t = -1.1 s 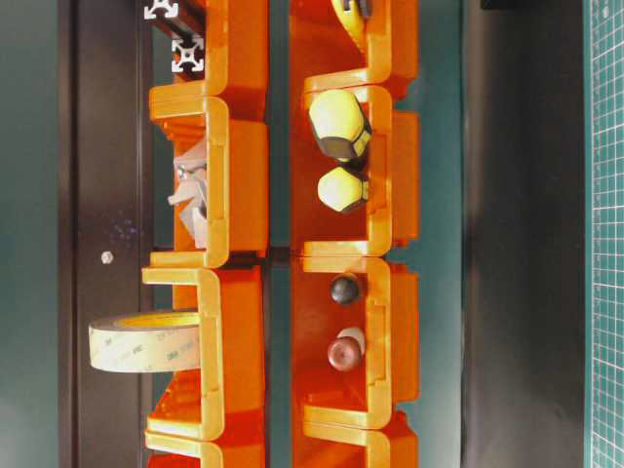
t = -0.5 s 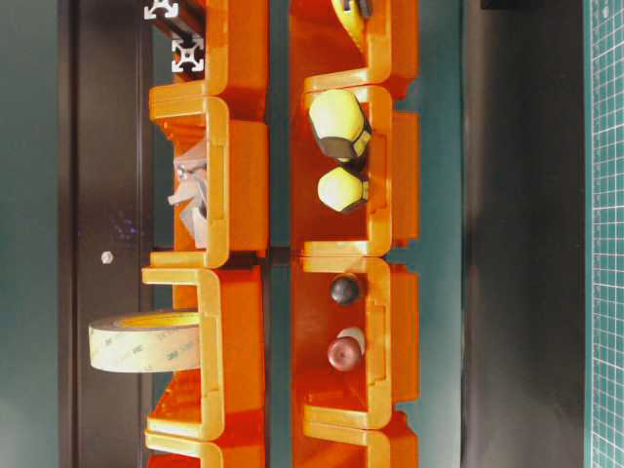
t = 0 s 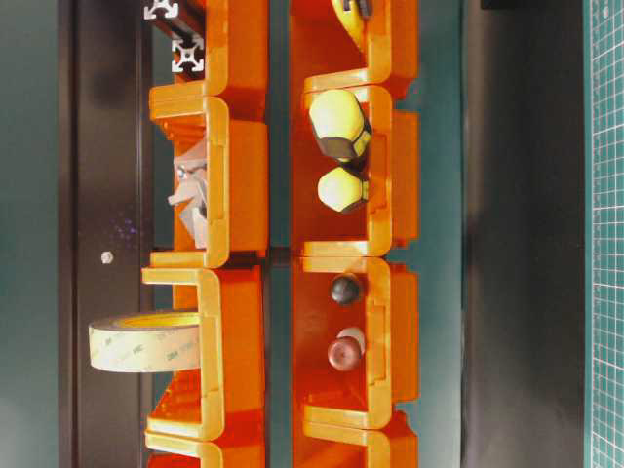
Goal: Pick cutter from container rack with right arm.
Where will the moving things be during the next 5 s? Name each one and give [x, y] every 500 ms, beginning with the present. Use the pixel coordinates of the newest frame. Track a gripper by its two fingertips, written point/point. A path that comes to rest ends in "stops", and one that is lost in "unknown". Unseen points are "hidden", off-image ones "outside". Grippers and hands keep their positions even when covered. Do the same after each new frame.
yellow utility cutter: [355, 16] [355, 16] [355, 16] [355, 16] [355, 16] [355, 16] [349, 20] [308, 16] [317, 117] [325, 220] [334, 322]

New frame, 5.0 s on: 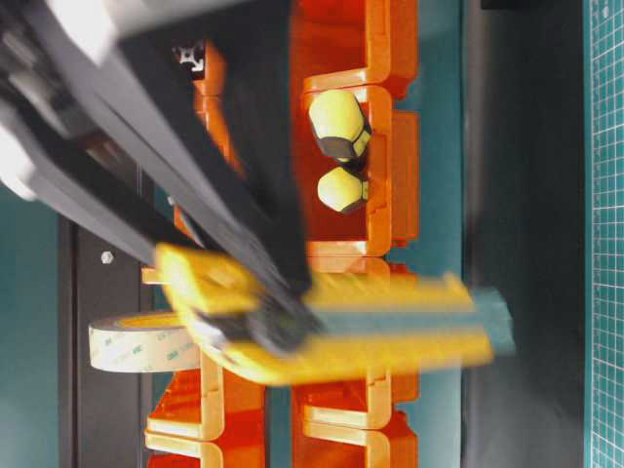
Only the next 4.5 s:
yellow utility cutter: [333, 322] [557, 377] [602, 330] [616, 279] [620, 181] hidden hidden hidden hidden hidden
large yellow and black screwdriver: [341, 128] [341, 128] hidden [341, 123] [340, 109] stops
black robot gripper: [314, 324]/[268, 317] [530, 366]/[489, 370] [591, 307]/[555, 322] [616, 256]/[591, 277] [622, 189]/[622, 200] [596, 134]/[592, 141] [524, 97]/[511, 107] outside outside outside

